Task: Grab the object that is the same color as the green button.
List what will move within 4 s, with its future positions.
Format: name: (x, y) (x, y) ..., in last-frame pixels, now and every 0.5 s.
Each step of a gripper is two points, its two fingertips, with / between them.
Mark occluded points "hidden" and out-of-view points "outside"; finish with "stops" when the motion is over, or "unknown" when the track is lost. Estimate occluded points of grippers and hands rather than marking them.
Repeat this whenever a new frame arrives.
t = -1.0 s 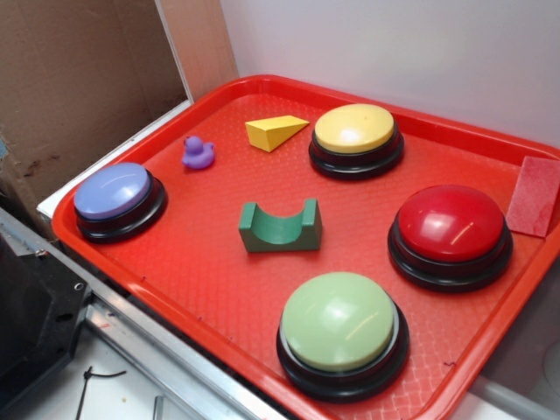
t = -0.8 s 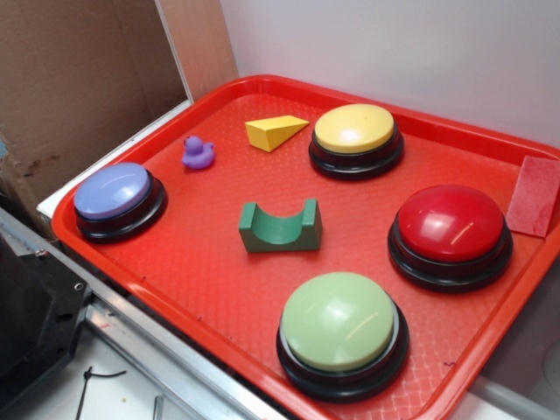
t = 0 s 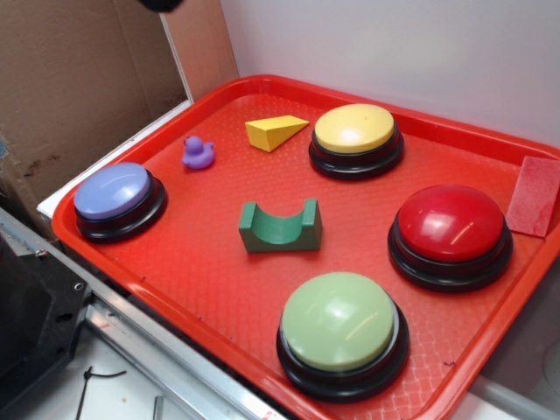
green arch block: (281, 228) (281, 228) (281, 228) (281, 228) (281, 228) (281, 228) (281, 228) (285, 232) (271, 216)
robot's right gripper: outside/(173, 8) (270, 111)/(238, 179) (266, 110)/(235, 176) (197, 62)/(173, 111) (189, 78)/(182, 115) (245, 157)/(238, 197) (249, 211)/(242, 259) (276, 236)/(273, 277) (253, 216)/(258, 255)

